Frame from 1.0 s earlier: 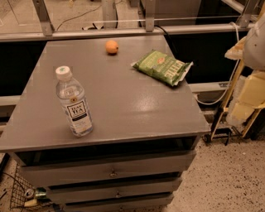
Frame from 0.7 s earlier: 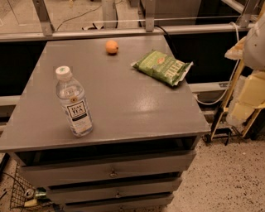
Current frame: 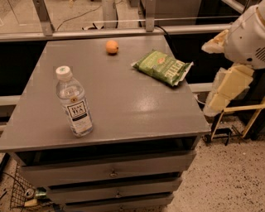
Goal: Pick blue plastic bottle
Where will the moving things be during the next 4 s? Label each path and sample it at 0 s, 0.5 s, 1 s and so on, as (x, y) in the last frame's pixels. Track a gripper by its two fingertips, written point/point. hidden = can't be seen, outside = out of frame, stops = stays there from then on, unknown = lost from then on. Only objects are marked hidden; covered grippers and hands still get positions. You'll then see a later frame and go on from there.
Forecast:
robot gripper: (202, 48)/(207, 113) (148, 40)/(161, 108) (127, 38)/(142, 110) (121, 46)/(135, 113) (105, 59)/(118, 119) (89, 68)/(102, 124) (76, 71)/(84, 129) (71, 85)/(73, 117) (69, 90)/(69, 114)

